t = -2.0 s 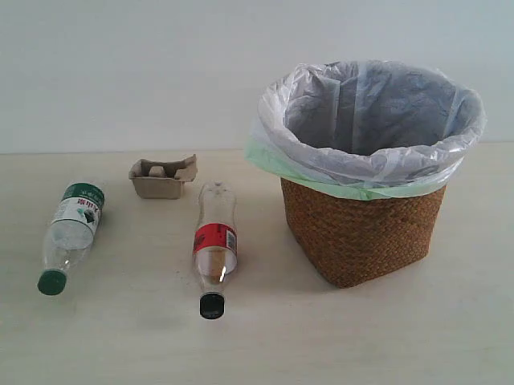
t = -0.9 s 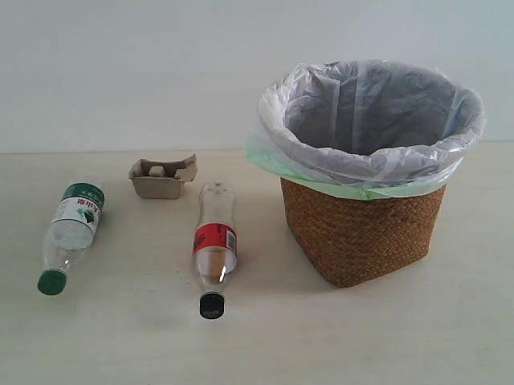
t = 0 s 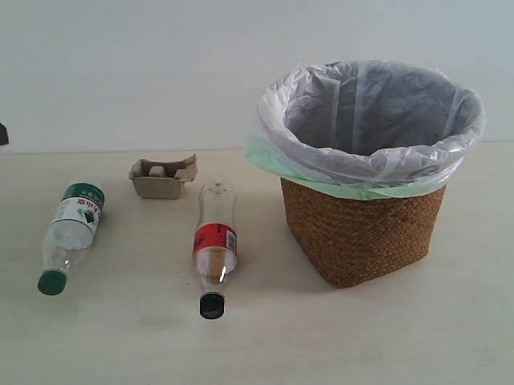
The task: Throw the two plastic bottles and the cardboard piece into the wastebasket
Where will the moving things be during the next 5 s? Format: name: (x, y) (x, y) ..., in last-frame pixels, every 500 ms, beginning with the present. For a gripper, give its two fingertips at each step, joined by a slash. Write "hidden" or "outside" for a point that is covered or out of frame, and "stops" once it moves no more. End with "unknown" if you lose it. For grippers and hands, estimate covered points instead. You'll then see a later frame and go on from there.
green-capped plastic bottle: (73, 230) (73, 230) (73, 230) (57, 219) (22, 160) hidden hidden (361, 151) (369, 158) stops
robot's left gripper: outside/(5, 136) (30, 205)/(96, 205) (46, 219)/(107, 220) (57, 228)/(94, 229) outside/(33, 142) outside (102, 140)/(140, 134) (283, 9)/outside (221, 33)/(281, 47) (132, 134)/(179, 134) (185, 220)/(232, 217)

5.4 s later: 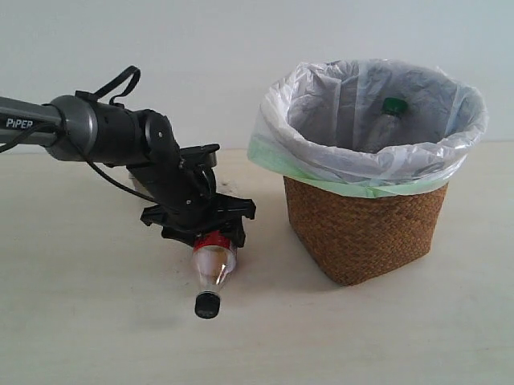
red-labelled plastic bottle: (215, 243) (204, 239) (45, 119) (106, 76) (248, 63) (296, 112) (341, 159) stops
robot's left gripper: (204, 244)/(243, 243) (194, 236)/(231, 238) (29, 90)/(80, 111) outside (255, 32)/(290, 0) (310, 15)/outside (215, 13)/(286, 0) (118, 111)/(184, 123) (115, 159)/(173, 165) (140, 148)/(190, 162) (159, 151)/(164, 203)

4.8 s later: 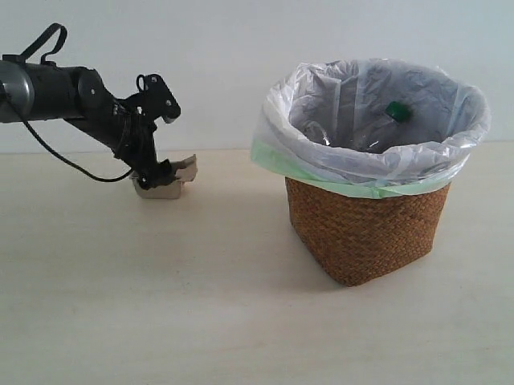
green-capped plastic bottle: (361, 156) (361, 156) (361, 156) (361, 156) (361, 156) (361, 156) (362, 157) (369, 162) (376, 167) stops
cardboard egg carton piece: (162, 178) (169, 171) (125, 143) (48, 100) (2, 74) hidden (359, 89) (353, 108) (348, 126) (346, 134) (346, 134)
robot's left gripper: (147, 135)/(172, 181) (163, 146)/(170, 198) (161, 171)/(165, 190) (106, 142)/(120, 156) outside (15, 86)/(41, 98) outside outside outside outside outside

